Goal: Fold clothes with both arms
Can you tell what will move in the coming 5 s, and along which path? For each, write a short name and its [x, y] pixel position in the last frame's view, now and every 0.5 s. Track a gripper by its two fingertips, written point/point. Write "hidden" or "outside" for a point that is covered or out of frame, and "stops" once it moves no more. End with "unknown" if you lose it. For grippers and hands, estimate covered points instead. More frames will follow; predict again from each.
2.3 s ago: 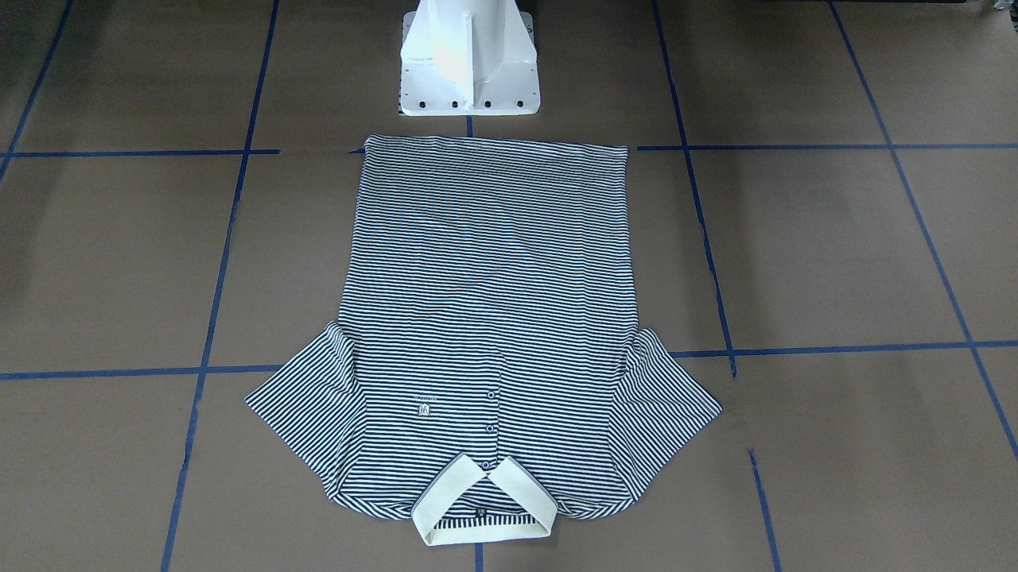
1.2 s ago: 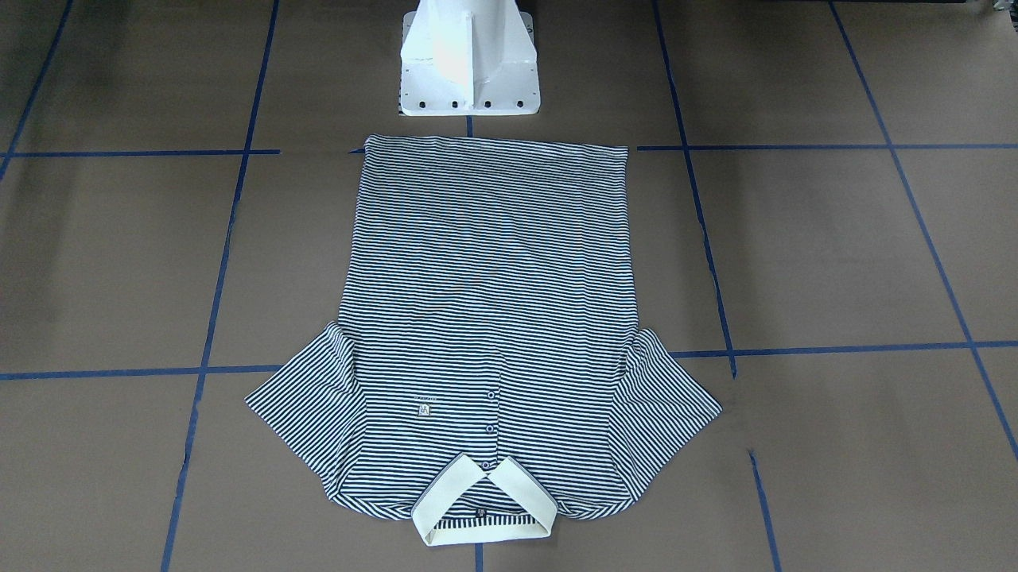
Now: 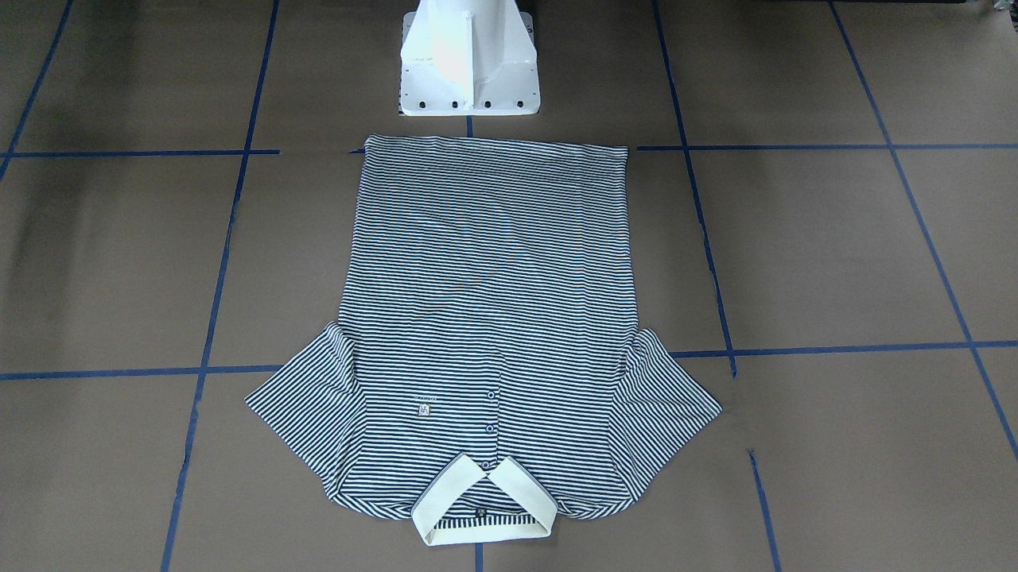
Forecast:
robot's left gripper: outside outside/[983, 260] outside/[980, 260] outside/[980, 261] outside/[981, 260] outside/[981, 260] outside/[980, 257] outside/[980, 257] outside/[980, 257] outside/[977, 259] [986, 324]/[917, 294]
robot's right gripper: outside [177, 392]/[122, 395] [252, 406]/[214, 407] [263, 402]/[225, 403] [267, 402]/[231, 402] [261, 403]/[253, 403] [274, 401]/[273, 401] [367, 393]/[366, 393] [421, 398]/[420, 398] [449, 393]/[417, 386] [394, 390]/[326, 391]

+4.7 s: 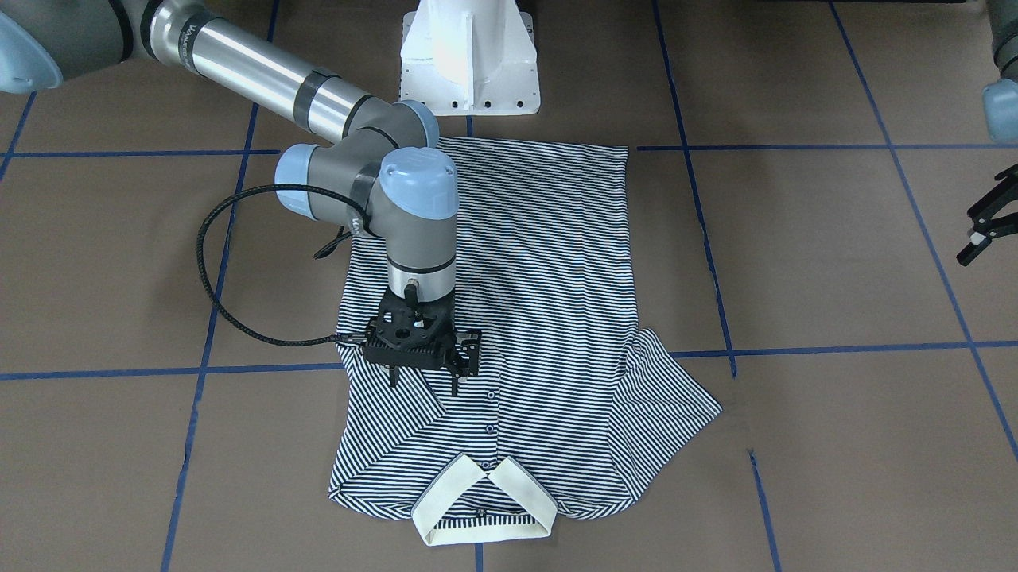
robot's left gripper: outside/[964, 265] [949, 337]/[883, 311] [820, 384]/[773, 375] [756, 414]/[717, 410] [731, 410]/[696, 406] [726, 410]/[698, 407] [704, 411]/[703, 411] [654, 411]/[652, 411] [571, 391]/[570, 392] [586, 387]/[551, 387] [615, 322]/[554, 312]
robot's right gripper: [452, 393]/[400, 386] [334, 385]/[264, 391] [171, 357]/[96, 377] [143, 349]/[70, 372] [141, 350]/[67, 373] [139, 351]/[66, 374] [139, 352]/[66, 375] [139, 351]/[66, 374] [140, 352]/[66, 375] [145, 350]/[73, 371] [265, 282]/[205, 290]

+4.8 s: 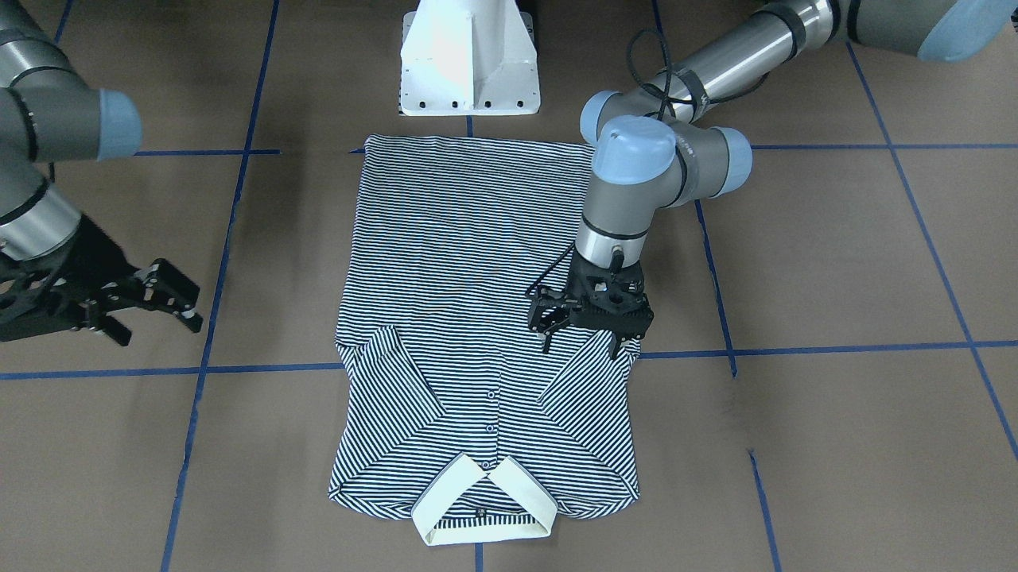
robot's left gripper: [609, 353]/[549, 347] [625, 275]/[567, 261] [633, 200]/[583, 191] [639, 167]/[607, 164] [637, 159]/[610, 158] [633, 159]/[611, 157] [626, 158]/[614, 157] [618, 156]/[618, 156] stops
robot's right gripper: [207, 323]/[142, 336] [333, 204]/[279, 207] [382, 132]/[336, 132] [387, 125]/[344, 125] [387, 125]/[344, 125] [387, 125]/[343, 125] [386, 126]/[343, 125] [386, 130]/[345, 129] [389, 143]/[359, 140] [387, 147]/[359, 144] [379, 148]/[367, 146]

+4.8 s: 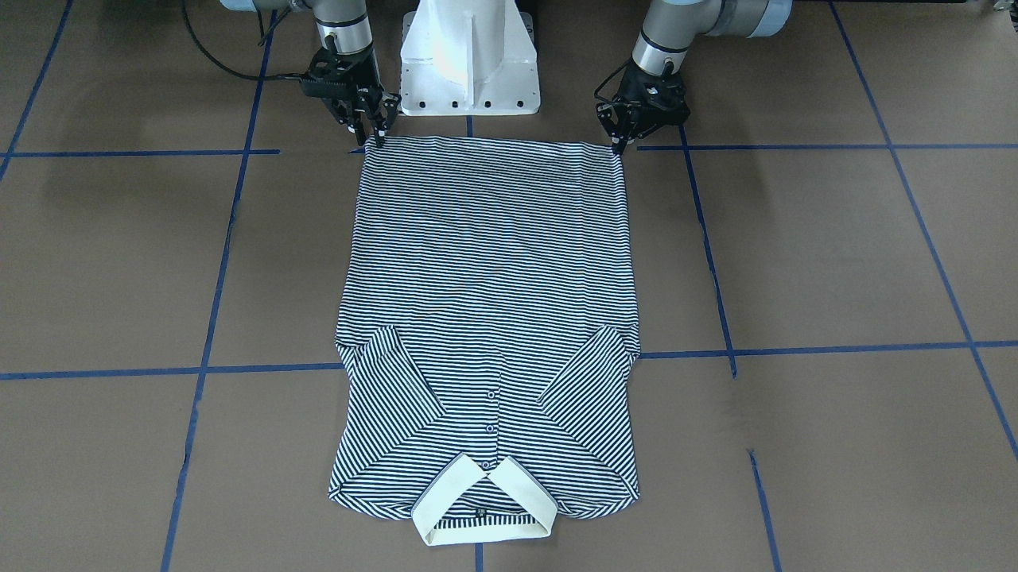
striped polo shirt: [488, 335] [489, 293] [490, 251] [491, 209] [493, 239] [497, 271] [503, 297] stops
robot's left gripper: [616, 154]/[615, 154] [612, 151]/[612, 151] [604, 115]/[604, 115] [617, 1]/[616, 1] [608, 46]/[607, 46] [629, 133]/[628, 133] [654, 246]/[653, 246] [674, 318]/[673, 318] [667, 340]/[666, 340] [666, 335]/[650, 334] [676, 281]/[620, 269]
robot's right gripper: [384, 147]/[362, 145] [373, 146]/[372, 146] [352, 126]/[351, 126] [325, 43]/[324, 43] [339, 60]/[338, 60] [350, 177]/[349, 177] [357, 289]/[356, 289] [358, 346]/[357, 346] [352, 356]/[351, 356] [356, 363]/[338, 358] [338, 368]/[279, 367]

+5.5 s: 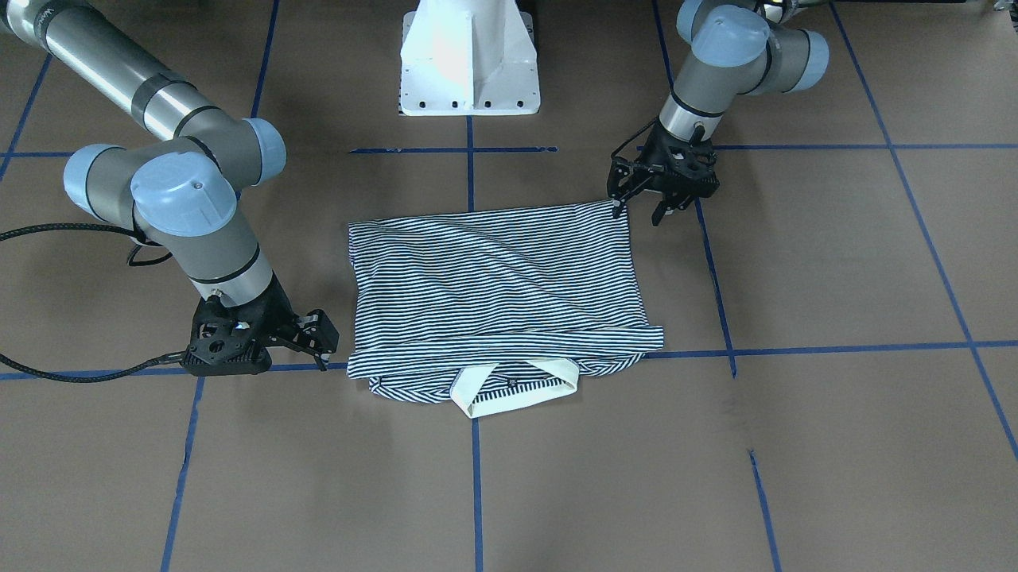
striped polo shirt: [501, 300] [501, 300] [512, 309] [529, 323] [545, 336] [570, 359] [600, 388] [617, 405] [617, 405] [617, 405] [600, 398]
robot's left gripper: [658, 224]/[613, 215] [625, 209]/[608, 207] [618, 210]/[615, 209] [631, 222]/[630, 222] [702, 312]/[701, 312] [757, 449]/[756, 448] [797, 490]/[792, 489] [859, 493]/[792, 476] [864, 490]/[790, 471] stops
robot's right gripper: [324, 367]/[261, 371] [322, 367]/[260, 371] [321, 368]/[259, 371] [321, 369]/[258, 371] [320, 369]/[258, 372] [320, 371]/[257, 373] [323, 371]/[260, 372] [392, 383]/[341, 374] [488, 397]/[453, 386] [503, 398]/[469, 386] [497, 394]/[480, 388]

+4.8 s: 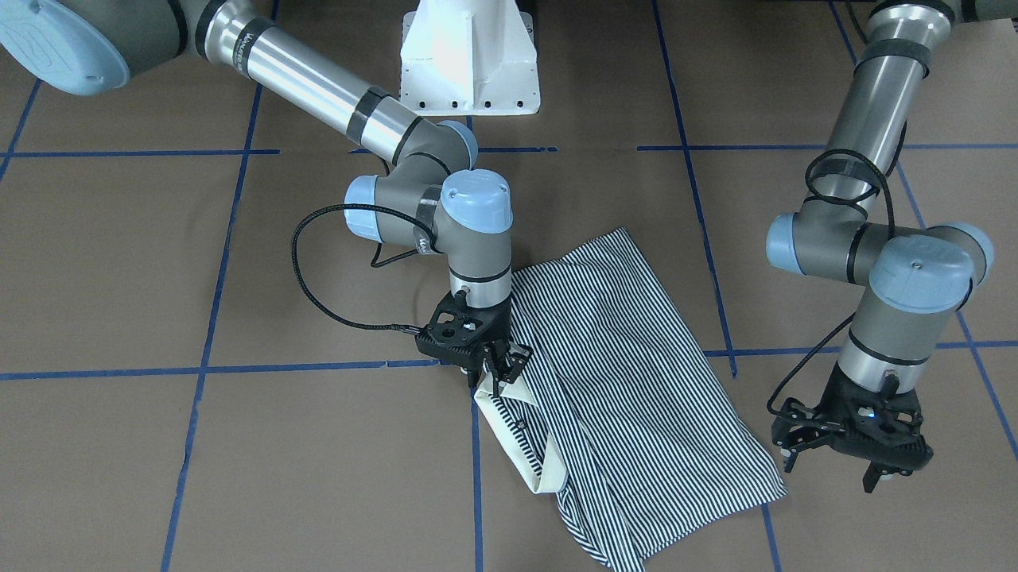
striped polo shirt: [617, 405] [575, 387] [533, 368] [491, 350] [484, 347] stops
robot's left gripper: [864, 488]/[790, 469] [864, 483]/[790, 463] [863, 480]/[789, 460] [859, 479]/[786, 459] [858, 478]/[784, 458] [858, 478]/[784, 458] [856, 475]/[783, 455] [848, 462]/[775, 443] stops
robot's right gripper: [502, 395]/[473, 385] [485, 386]/[481, 385] [417, 338]/[413, 337] [374, 302]/[371, 301] [372, 291]/[358, 288] [413, 251]/[360, 245] [442, 213]/[390, 211] [426, 210]/[408, 212] [431, 213]/[415, 215] [431, 214]/[415, 216] [420, 217]/[418, 218]

